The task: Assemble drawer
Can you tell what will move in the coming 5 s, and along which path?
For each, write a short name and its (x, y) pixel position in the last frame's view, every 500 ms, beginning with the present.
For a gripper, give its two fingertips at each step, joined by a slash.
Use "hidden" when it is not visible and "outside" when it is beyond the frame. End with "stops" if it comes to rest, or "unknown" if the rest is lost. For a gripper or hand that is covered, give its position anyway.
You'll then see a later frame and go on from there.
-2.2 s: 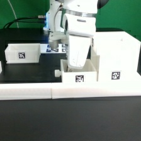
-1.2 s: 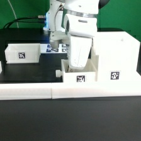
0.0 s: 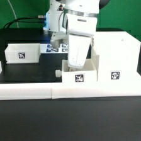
white drawer with knob: (78, 72) (77, 73) (75, 74) (66, 73) (61, 73) (61, 73) (61, 73) (61, 73) (61, 73) (61, 73) (60, 72)
robot gripper: (72, 73)/(72, 70) (72, 75)/(72, 67) (65, 73)/(65, 62) (55, 73)/(54, 61) (52, 76)/(49, 64) (55, 76)/(47, 65) (57, 78)/(47, 67) (57, 79)/(47, 67) (55, 77)/(48, 68) (54, 75)/(49, 68) (53, 74)/(50, 70)

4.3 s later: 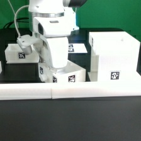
white drawer with knob: (61, 73) (60, 73) (59, 72) (58, 72) (59, 73) (60, 73) (64, 72) (69, 72) (73, 72) (77, 72) (79, 72)
robot gripper: (54, 75)/(49, 68) (53, 75)/(49, 69) (52, 74)/(50, 70) (52, 74)/(51, 71) (53, 75)/(53, 72) (55, 75)/(55, 72) (59, 74)/(59, 71) (63, 74)/(63, 70) (66, 73)/(66, 70) (69, 73)/(69, 70) (72, 74)/(71, 71)

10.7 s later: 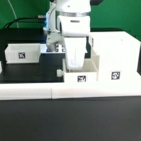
white drawer with knob: (80, 72) (81, 71) (82, 71) (83, 72) (84, 72) (85, 72) (85, 72) (85, 72) (85, 72) (87, 72) (95, 72)
robot gripper: (72, 74)/(71, 71) (73, 73)/(72, 70) (74, 73)/(73, 70) (75, 73)/(74, 69) (77, 73)/(75, 66) (78, 71)/(76, 61) (75, 62)/(73, 52) (63, 57)/(62, 47) (56, 63)/(54, 52) (54, 74)/(54, 62) (67, 74)/(65, 62)

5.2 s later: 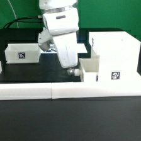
white drawer with knob: (98, 71) (107, 71) stops
robot gripper: (71, 75)/(70, 63) (81, 74)/(79, 62) (80, 74)/(80, 62) (68, 65)/(72, 55) (57, 58)/(63, 50) (46, 52)/(60, 46) (37, 47)/(57, 42) (28, 42)/(53, 40) (30, 44)/(54, 41) (31, 45)/(54, 42) (32, 46)/(54, 43)

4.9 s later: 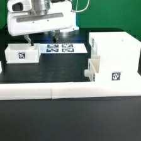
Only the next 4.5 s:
white drawer tray: (23, 53) (23, 53) (23, 53) (24, 53) (27, 53) (31, 52) (40, 47) (47, 44) (50, 45) (55, 47)
robot gripper: (33, 46)/(54, 43) (31, 49)/(52, 46) (31, 53)/(52, 51) (35, 54)/(49, 53) (42, 53)/(46, 53) (45, 52)/(49, 51) (54, 46)/(57, 45) (58, 42)/(61, 41) (58, 43)/(61, 42) (56, 45)/(59, 43)

